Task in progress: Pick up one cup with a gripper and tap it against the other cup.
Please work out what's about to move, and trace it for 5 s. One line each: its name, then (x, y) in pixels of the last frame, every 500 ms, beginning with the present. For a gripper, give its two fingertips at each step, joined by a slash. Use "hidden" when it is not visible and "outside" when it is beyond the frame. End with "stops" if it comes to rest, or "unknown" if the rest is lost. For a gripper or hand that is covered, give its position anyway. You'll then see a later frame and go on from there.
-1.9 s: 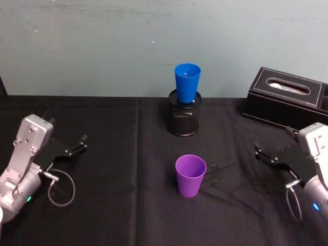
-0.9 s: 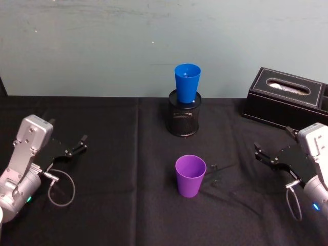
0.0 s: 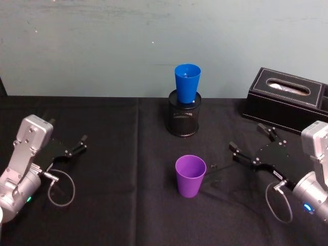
purple plastic cup: (190, 175) (190, 175) (190, 175) (190, 175) (189, 175) (187, 175) (186, 175) (186, 176) (186, 175) (190, 161) (193, 142)
robot's right gripper: (232, 146)/(258, 128) (223, 179)/(240, 156) (215, 189)/(229, 164) (198, 188)/(211, 162) (185, 192)/(197, 165) (180, 190)/(193, 163) (181, 189)/(193, 163) (182, 186)/(192, 166) (182, 186)/(191, 166) (188, 168)/(198, 151) (188, 145)/(200, 129)

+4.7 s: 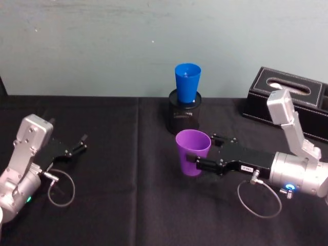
purple plastic cup: (193, 152) (194, 135) (193, 133) (193, 133) (193, 133) (193, 133) (193, 133) (193, 127) (194, 119) (194, 110) (192, 101)
robot's right gripper: (188, 158)/(199, 141) (188, 141)/(200, 124) (188, 139)/(200, 122) (188, 139)/(200, 122) (188, 139)/(200, 122) (188, 139)/(200, 122) (188, 139)/(200, 122) (188, 139)/(200, 122) (190, 131)/(204, 115) (187, 113)/(203, 101) (184, 96)/(201, 86)

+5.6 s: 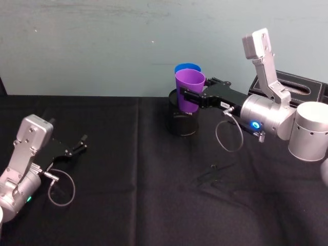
purple plastic cup: (190, 90) (189, 85) (189, 81) (190, 81) (190, 82) (190, 82) (190, 82) (190, 85) (189, 95) (188, 107) (189, 118)
robot's right gripper: (182, 91)/(199, 82) (183, 86)/(200, 77) (182, 82)/(199, 74) (182, 83)/(199, 74) (182, 83)/(199, 75) (182, 83)/(199, 75) (182, 83)/(199, 75) (182, 84)/(198, 75) (182, 98)/(197, 88) (185, 112)/(199, 99) (186, 128)/(199, 113)

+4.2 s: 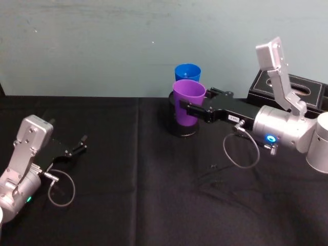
purple plastic cup: (188, 101) (189, 112) (189, 122) (190, 125) (190, 125) (190, 125) (190, 125) (190, 128) (189, 148) (189, 155) (189, 163)
robot's right gripper: (182, 104)/(197, 93) (187, 117)/(201, 104) (185, 131)/(197, 116) (185, 130)/(198, 115) (185, 130)/(198, 115) (185, 130)/(198, 115) (185, 130)/(198, 115) (184, 133)/(196, 117) (185, 153)/(196, 136) (185, 171)/(195, 154) (186, 178)/(195, 161)

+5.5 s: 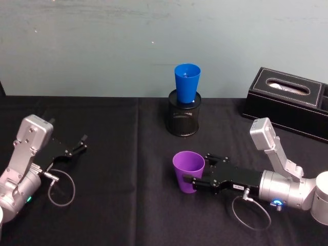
robot's right gripper: (185, 179)/(195, 162) (185, 179)/(195, 162) (185, 179)/(195, 162) (185, 179)/(195, 162) (184, 182)/(196, 160) (187, 171)/(201, 147) (206, 134)/(229, 116) (221, 141)/(247, 126) stops

